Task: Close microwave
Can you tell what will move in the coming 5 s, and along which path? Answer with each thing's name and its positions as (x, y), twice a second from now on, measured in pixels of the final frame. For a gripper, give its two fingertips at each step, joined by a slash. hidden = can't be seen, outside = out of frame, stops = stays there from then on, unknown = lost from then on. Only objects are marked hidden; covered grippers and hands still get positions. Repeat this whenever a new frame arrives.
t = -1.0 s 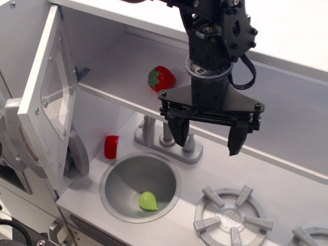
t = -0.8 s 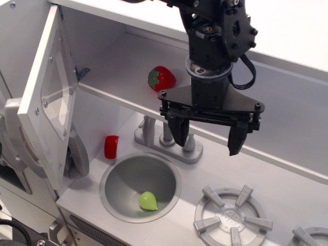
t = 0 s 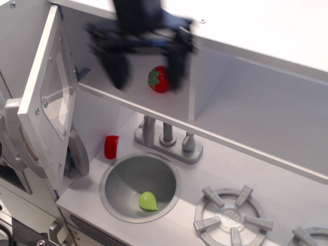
white microwave door: (52, 96) (52, 96) (52, 96) (55, 96) (70, 95) (99, 84) (110, 78) (110, 78) (110, 78) (123, 67) (127, 64)
black robot gripper: (120, 89)/(175, 90) (52, 68)/(100, 68) (0, 57)/(43, 60) (9, 76)/(54, 77) (52, 92)/(98, 91) (98, 88)/(149, 84) (106, 105)/(163, 105) (49, 89)/(96, 91) (54, 70)/(98, 70) (78, 64)/(122, 62) (91, 64)/(134, 61)

